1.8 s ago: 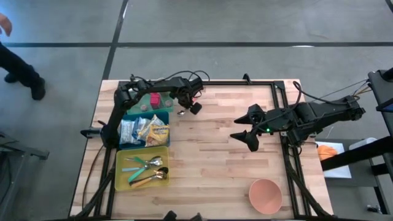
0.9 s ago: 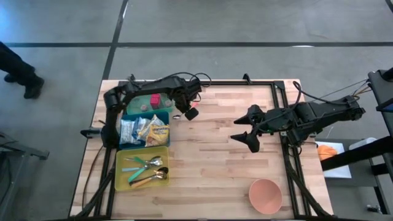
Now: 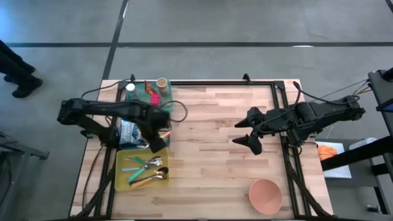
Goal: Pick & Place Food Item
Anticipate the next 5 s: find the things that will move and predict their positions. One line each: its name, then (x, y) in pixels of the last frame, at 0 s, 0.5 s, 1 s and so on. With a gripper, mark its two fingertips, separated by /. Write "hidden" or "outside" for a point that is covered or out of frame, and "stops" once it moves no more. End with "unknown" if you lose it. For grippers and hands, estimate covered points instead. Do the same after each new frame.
spoon with pink-orange handle: (155, 141) (144, 154) (147, 159) (153, 162) (154, 165) (154, 168) (152, 167) (152, 166) (152, 166) stops
robot's left gripper: (156, 140)/(156, 140) (141, 153)/(141, 153) (146, 157)/(146, 157) (151, 157)/(151, 157) (154, 161)/(154, 161) (154, 161)/(154, 161) (156, 163)/(156, 163) (158, 163)/(159, 162) (157, 162)/(165, 163) (160, 156)/(162, 164) (157, 157)/(154, 165)
robot's right gripper: (233, 141)/(235, 127) (232, 141)/(235, 127) (238, 151)/(236, 136) (242, 154)/(238, 139) stops

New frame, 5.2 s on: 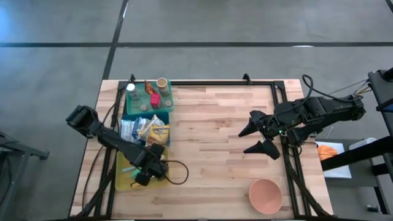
spoon with light blue handle: (135, 167) (135, 167) (135, 167) (135, 169) (135, 173) (133, 174) stops
robot's left gripper: (157, 161)/(153, 169) (156, 163)/(152, 171) (157, 167)/(155, 170) (156, 169)/(156, 171) (154, 172)/(154, 172) (153, 172)/(154, 172) (154, 172)/(154, 172) (153, 170)/(154, 178) (165, 161)/(168, 169) (169, 115)/(174, 123) (174, 104)/(175, 112)
robot's right gripper: (244, 152)/(239, 137) (243, 152)/(238, 137) (243, 152)/(239, 137) (243, 152)/(238, 137) (243, 152)/(239, 138) (243, 152)/(239, 138) (243, 152)/(239, 138) (243, 152)/(239, 138) (246, 144)/(240, 128) (266, 128)/(257, 111) (271, 126)/(262, 109)

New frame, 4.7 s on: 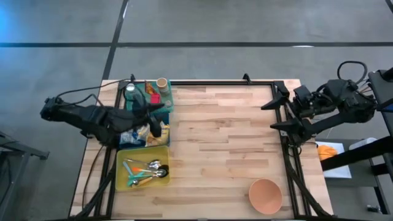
robot's left gripper: (165, 106)/(171, 113) (168, 101)/(170, 108) (159, 105)/(161, 111) (160, 112)/(162, 118) (156, 117)/(157, 123) (157, 120)/(158, 125) (158, 121)/(159, 127) stops
robot's right gripper: (269, 127)/(260, 110) (279, 124)/(269, 107) (280, 132)/(270, 115) (278, 137)/(268, 123) (276, 140)/(266, 125) (266, 145)/(258, 130) (259, 150)/(251, 135) (258, 155)/(250, 140) stops

